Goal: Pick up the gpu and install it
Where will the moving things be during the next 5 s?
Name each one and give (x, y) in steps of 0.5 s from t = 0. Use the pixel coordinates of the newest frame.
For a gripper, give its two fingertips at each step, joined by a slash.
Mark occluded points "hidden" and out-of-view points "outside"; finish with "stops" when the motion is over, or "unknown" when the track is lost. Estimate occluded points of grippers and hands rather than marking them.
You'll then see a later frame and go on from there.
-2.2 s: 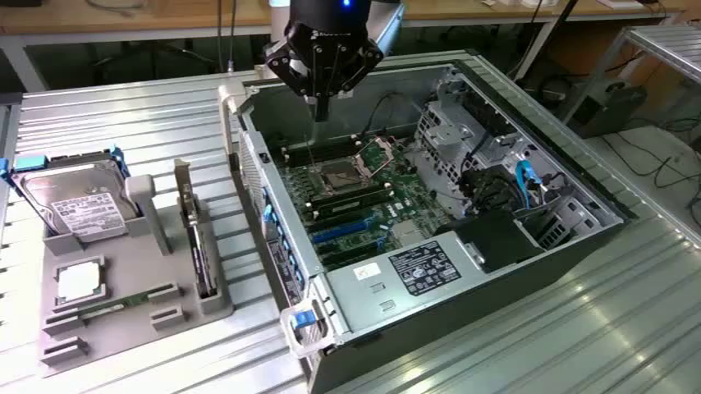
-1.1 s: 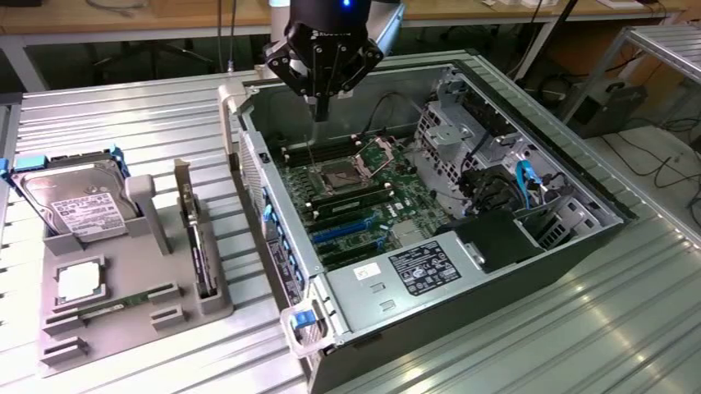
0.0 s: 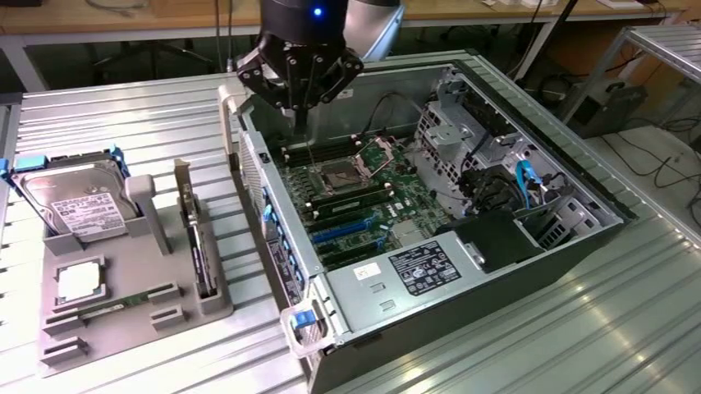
gripper: (297, 131)/(296, 131) (274, 137)/(273, 137) (250, 142)/(249, 142) (226, 150)/(225, 150) (203, 159)/(203, 159) (179, 170)/(179, 170) (179, 170)/(179, 170) (179, 170)/(179, 170) (183, 170)/(175, 171) (192, 168)/(165, 172) (196, 170)/(163, 175)

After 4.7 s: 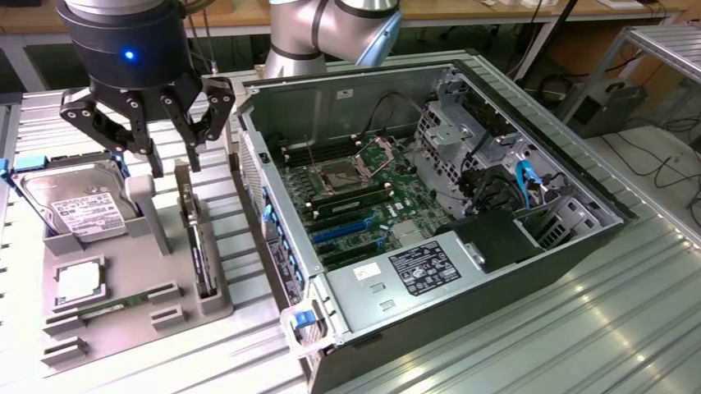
gripper: (195, 167)/(162, 173) (196, 173)/(164, 178) (199, 182)/(167, 188) (200, 189)/(169, 194) (202, 198)/(172, 204) (205, 207)/(174, 213) (206, 214)/(176, 220) (207, 220)/(178, 226) (207, 226)/(178, 231) (208, 230)/(180, 236) (209, 236)/(181, 241)

